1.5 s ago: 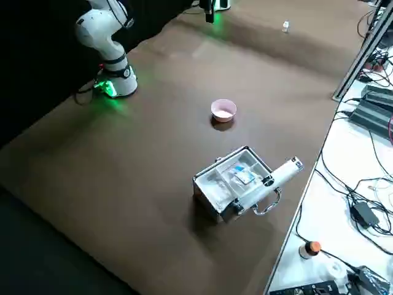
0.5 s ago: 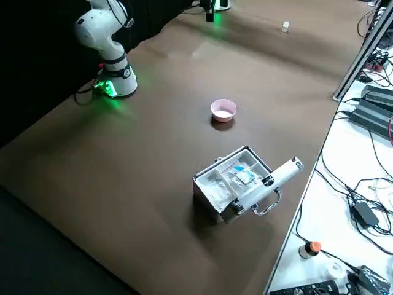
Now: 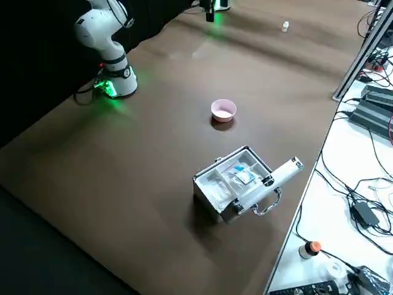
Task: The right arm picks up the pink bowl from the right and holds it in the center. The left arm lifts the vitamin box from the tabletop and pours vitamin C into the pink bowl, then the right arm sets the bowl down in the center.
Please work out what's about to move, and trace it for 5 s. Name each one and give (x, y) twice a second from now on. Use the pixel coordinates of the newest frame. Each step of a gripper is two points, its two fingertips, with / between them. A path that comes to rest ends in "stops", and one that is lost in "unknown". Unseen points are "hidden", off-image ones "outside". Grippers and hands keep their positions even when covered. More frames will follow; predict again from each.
small white vitamin bottle: (286, 26) (286, 26) (286, 26) (286, 26) (286, 26) (286, 26) (286, 26) (285, 26) (285, 26) (285, 25) (290, 19)
robot's left gripper: outside outside outside (298, 4)/(309, 10) (291, 12)/(303, 17) (288, 15)/(299, 20) (284, 18)/(295, 23) (283, 21)/(293, 25) (282, 23)/(291, 26) (284, 25)/(288, 26) (287, 22)/(291, 23)
robot's right gripper: (211, 21)/(224, 7) (212, 21)/(224, 8) (225, 40)/(234, 25) (246, 58)/(251, 44) (233, 96)/(241, 81) (225, 116)/(234, 102) (218, 121)/(227, 108) (218, 119)/(225, 110) (217, 119)/(221, 114) (217, 118)/(219, 116) (217, 117)/(218, 116)

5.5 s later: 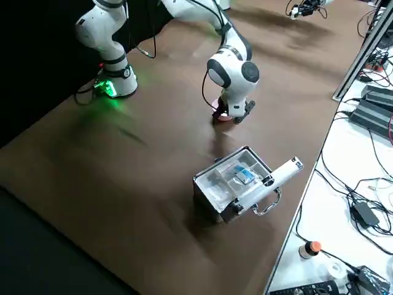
pink bowl: (224, 109) (237, 90) (247, 73) (255, 57) (263, 41) (264, 35) (264, 29) (266, 27) (268, 24) stops
small white vitamin bottle: (294, 12) (299, 5) (298, 4) (295, 5) (293, 6) (291, 11) (289, 15) (289, 16) (289, 17) (289, 16) (290, 13)
robot's left gripper: (293, 12)/(297, 13) (298, 3)/(302, 4) (297, 4)/(302, 5) (294, 3)/(299, 4) (292, 7)/(297, 7) (289, 13)/(294, 13) (290, 17)/(294, 17) (291, 17)/(295, 17) (291, 18)/(294, 17) (293, 18)/(296, 18) (291, 14)/(292, 13)
robot's right gripper: (218, 114)/(218, 114) (229, 98)/(229, 97) (246, 70)/(247, 70) (251, 52)/(252, 52) (254, 37)/(254, 37) (253, 32)/(254, 32) (257, 21)/(257, 21) (258, 22)/(258, 22) (260, 16)/(260, 17) stops

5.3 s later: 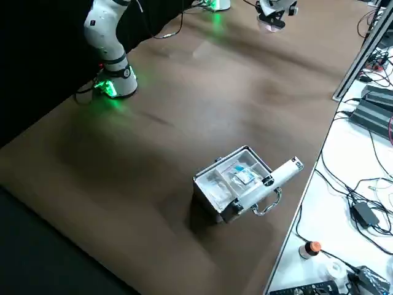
robot's left gripper: (293, 12)/(294, 12) (291, 13)/(291, 13) (291, 13)/(290, 13) (291, 12)/(290, 12) (290, 13)/(288, 14) (289, 15)/(287, 15) (289, 15)/(287, 16) (291, 14)/(289, 16) (292, 12)/(290, 13) (290, 15)/(286, 16) (288, 16)/(285, 16)

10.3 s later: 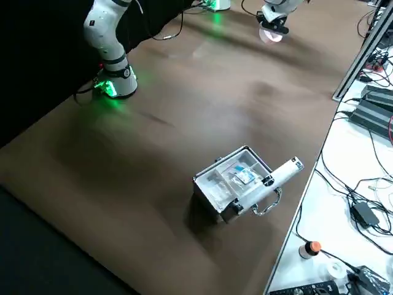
pink bowl: (271, 34) (272, 44) (270, 56) (268, 68) (268, 66) (267, 60) (266, 62) stops
small white vitamin bottle: (297, 3) hidden hidden (313, 4) (308, 10) (301, 17) (298, 24) (297, 26) stops
robot's left gripper: outside/(309, 0) outside outside (313, 1)/(318, 3) (304, 15)/(309, 17) (299, 21)/(304, 23) (297, 25)/(301, 26) (295, 25)/(301, 27) (295, 24)/(308, 28) (309, 11)/(323, 13) outside/(331, 0)
robot's right gripper: (262, 25)/(262, 25) (263, 38)/(263, 38) (264, 53)/(264, 53) (257, 72)/(257, 72) (261, 62)/(261, 62) (264, 62)/(264, 62) (261, 66)/(261, 66) stops

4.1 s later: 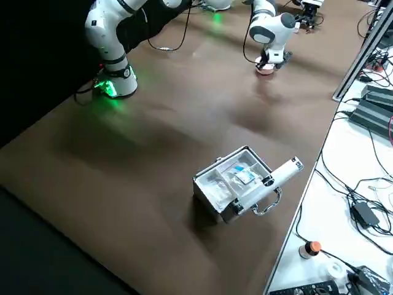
robot's left gripper: (298, 23)/(311, 26) (313, 7)/(327, 8) outside/(332, 1) outside/(327, 1) outside outside outside outside outside stops
robot's right gripper: (261, 68)/(261, 68) (260, 67)/(261, 67) (263, 66)/(266, 64) (264, 62)/(274, 52) (268, 52)/(281, 42) (258, 50)/(272, 39) (250, 48)/(264, 35) (244, 38)/(257, 24) (239, 33)/(253, 20) (236, 33)/(251, 18) (228, 29)/(242, 15)

